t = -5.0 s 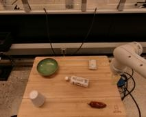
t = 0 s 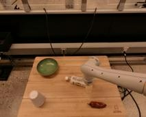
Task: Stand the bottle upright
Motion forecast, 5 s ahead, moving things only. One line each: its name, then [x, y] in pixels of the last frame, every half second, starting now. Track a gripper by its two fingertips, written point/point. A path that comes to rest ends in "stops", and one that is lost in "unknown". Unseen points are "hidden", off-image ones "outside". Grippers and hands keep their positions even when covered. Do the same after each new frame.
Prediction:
white plastic bottle: [78, 81] [77, 82] [76, 82] [75, 82] [75, 83] [74, 83] [73, 83] [73, 83] [73, 82] [75, 80] [75, 80]
robot's right gripper: [88, 94]/[84, 79] [87, 93]/[83, 79] [86, 91]/[83, 80] [85, 90]/[83, 81] [84, 88]/[83, 83] [83, 88]/[82, 83] [83, 88]/[81, 82] [83, 89]/[81, 81] [84, 90]/[81, 76] [84, 88]/[82, 74] [80, 88]/[79, 75]

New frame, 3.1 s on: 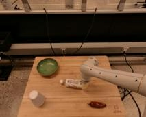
white plastic bottle: [73, 84] [73, 83] [73, 82] [75, 80] [75, 80] [75, 80] [76, 80] [76, 80] [77, 81] stops
robot's right gripper: [83, 88]/[81, 82] [83, 90]/[81, 79] [84, 89]/[81, 75] [84, 88]/[82, 75] [78, 88]/[77, 75] [74, 88]/[74, 74] [72, 87]/[74, 74] [72, 87]/[73, 76] [73, 84]/[73, 80] [74, 83]/[74, 79] [74, 83]/[74, 79]

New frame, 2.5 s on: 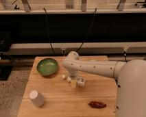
white plastic bottle: [75, 80] [76, 80] [76, 80] [77, 81] [77, 81] [78, 81] [78, 81] [79, 81] stops
robot's right gripper: [74, 88]/[74, 74] [72, 87]/[74, 74] [72, 87]/[73, 76] [73, 84]/[73, 80] [74, 83]/[74, 79] [74, 83]/[74, 79] [75, 84]/[75, 79] [75, 83]/[76, 79] [76, 84]/[77, 79] [77, 84]/[78, 79] [77, 83]/[78, 80]

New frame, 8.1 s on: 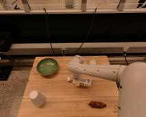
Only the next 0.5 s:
white plastic bottle: [80, 82] [81, 78]
robot's right gripper: [78, 82]/[78, 82] [78, 77]/[79, 77]

